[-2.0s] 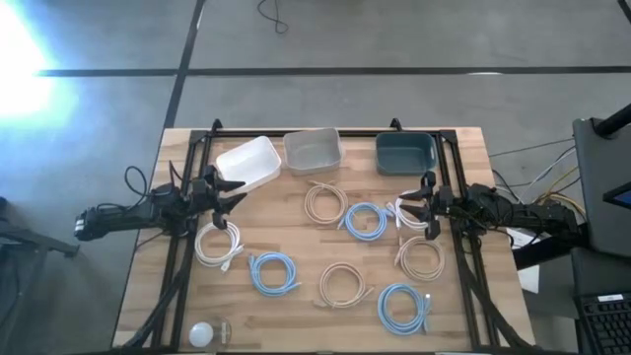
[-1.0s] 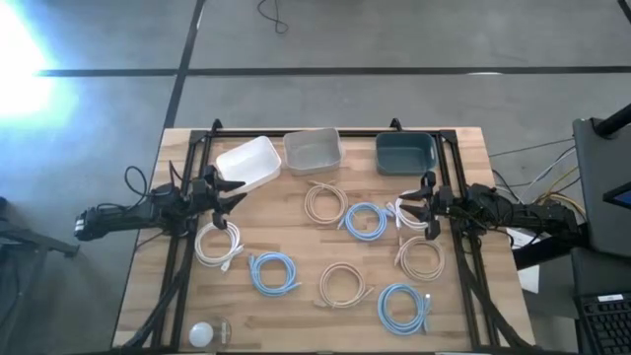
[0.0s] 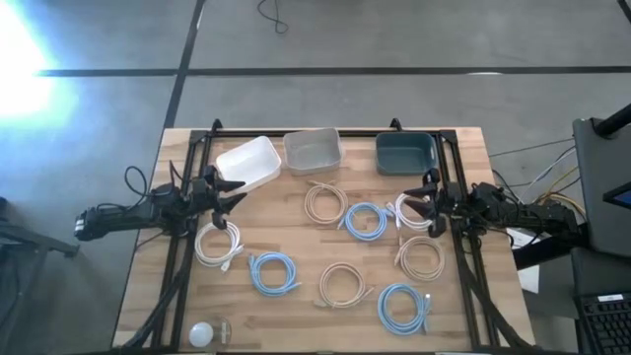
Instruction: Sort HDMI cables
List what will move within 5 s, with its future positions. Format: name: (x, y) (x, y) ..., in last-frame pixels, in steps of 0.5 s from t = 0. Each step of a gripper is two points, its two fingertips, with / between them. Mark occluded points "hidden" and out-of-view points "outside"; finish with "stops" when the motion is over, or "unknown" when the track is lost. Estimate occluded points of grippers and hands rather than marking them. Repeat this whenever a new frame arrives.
beige coiled cable: (325, 203) (325, 203) (325, 203) (325, 203) (325, 203) (326, 203) (326, 202) (327, 201) (323, 193) (312, 172) (305, 147)
robot's left gripper: (245, 184)/(247, 193) (244, 182)/(247, 190) (242, 178)/(244, 187) (255, 178)/(258, 187) (272, 184)/(274, 194) (274, 187)/(277, 196) stops
robot's right gripper: (404, 200)/(404, 193) (409, 197)/(409, 189) (418, 190)/(418, 182) (377, 189)/(378, 182) (339, 195)/(341, 188) (326, 207)/(327, 197) (323, 220)/(325, 210) (321, 223)/(323, 215) (323, 220)/(323, 220) (308, 188)/(308, 188) (299, 161)/(299, 161)

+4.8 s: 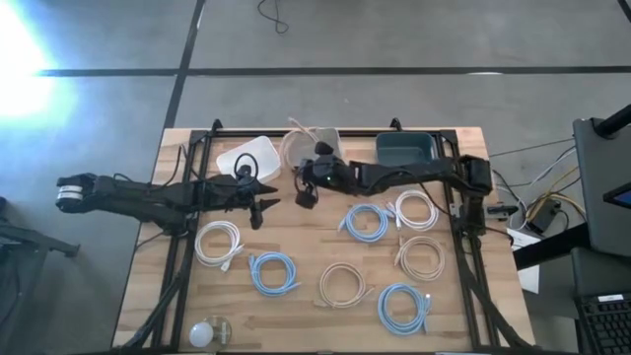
beige coiled cable: (302, 148) (309, 144) (317, 141) (315, 145) stops
white coiled cable: (218, 245) (218, 245) (218, 245) (218, 245) (218, 245) (218, 245) (218, 245) (224, 245) (251, 244) (265, 247) (267, 251)
blue coiled cable: (273, 274) (273, 274) (273, 274) (273, 274) (273, 274) (273, 274) (273, 274) (276, 275) (291, 280) (300, 286) (303, 290)
robot's left gripper: (277, 189)/(280, 198) (277, 189)/(280, 198) (277, 189)/(280, 198) (277, 189)/(280, 198) (274, 193)/(277, 201) (246, 210)/(249, 219) (220, 223)/(223, 231) (228, 226)/(232, 232) (258, 227)/(261, 233) stops
robot's right gripper: (295, 168)/(295, 168) (303, 156)/(303, 156) (306, 155)/(309, 152) (303, 152)/(308, 146) (321, 159)/(325, 152) (345, 171)/(350, 166) (352, 174)/(355, 170) (351, 174)/(354, 171) stops

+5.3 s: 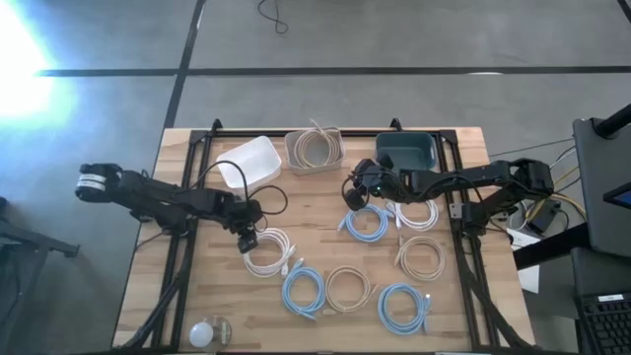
white coiled cable: (267, 252) (265, 251) (263, 248) (260, 245) (258, 214) (256, 177) (253, 156) (249, 160) stops
robot's left gripper: (253, 227)/(257, 238) (254, 220)/(259, 231) (252, 230)/(256, 241) (252, 230)/(253, 232) (259, 197)/(260, 199) (246, 146)/(247, 147) (228, 142)/(229, 143) (226, 146)/(227, 147) (224, 146)/(230, 150) (227, 139)/(235, 144) (242, 147)/(249, 154)
robot's right gripper: (349, 176)/(351, 174) (349, 176)/(351, 174) (350, 176)/(352, 174) (351, 177)/(353, 175) (351, 177)/(353, 175) (351, 179)/(353, 177) (350, 179)/(352, 177) (350, 179)/(352, 177) (350, 180)/(352, 177) (347, 184)/(349, 181) (347, 195)/(351, 188)

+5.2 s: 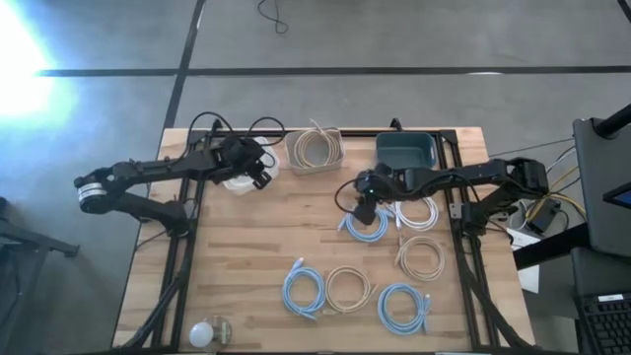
blue coiled cable: (366, 222) (366, 222) (364, 221) (357, 218) (362, 189) (384, 149) (402, 138) (402, 144) (403, 152) stops
robot's left gripper: (255, 154)/(261, 161) (263, 153)/(269, 159) (263, 153)/(269, 159) (263, 153)/(269, 159) (263, 153)/(269, 159) (263, 153)/(269, 159) (264, 152)/(270, 158) (264, 152)/(270, 158) (264, 152)/(270, 158) (264, 152)/(270, 159) (273, 164)/(278, 170)
robot's right gripper: (357, 199)/(361, 192) (361, 208)/(365, 200) (361, 210)/(365, 203) (361, 206)/(361, 205) (367, 173)/(367, 172) (408, 137)/(409, 136) (418, 132)/(418, 132) (417, 137)/(419, 136) (413, 137)/(419, 135) (387, 144)/(394, 140) (362, 181)/(366, 175)

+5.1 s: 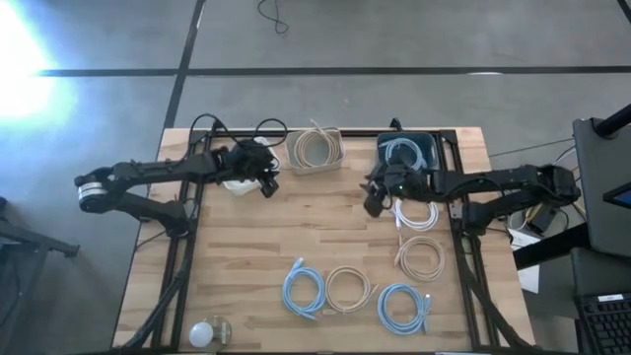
blue coiled cable: (403, 309) (403, 309) (403, 309) (403, 309) (403, 309) (403, 309) (399, 311) (391, 292) (392, 221) (398, 159) (403, 146)
robot's right gripper: (361, 186)/(364, 179) (362, 240)/(361, 232) (386, 280)/(385, 273) (399, 288)/(398, 280) (400, 288)/(399, 281) (398, 295)/(396, 287) (393, 292)/(392, 292) (390, 274)/(390, 274) (392, 203)/(392, 202) (413, 143)/(413, 143) (421, 134)/(422, 134)

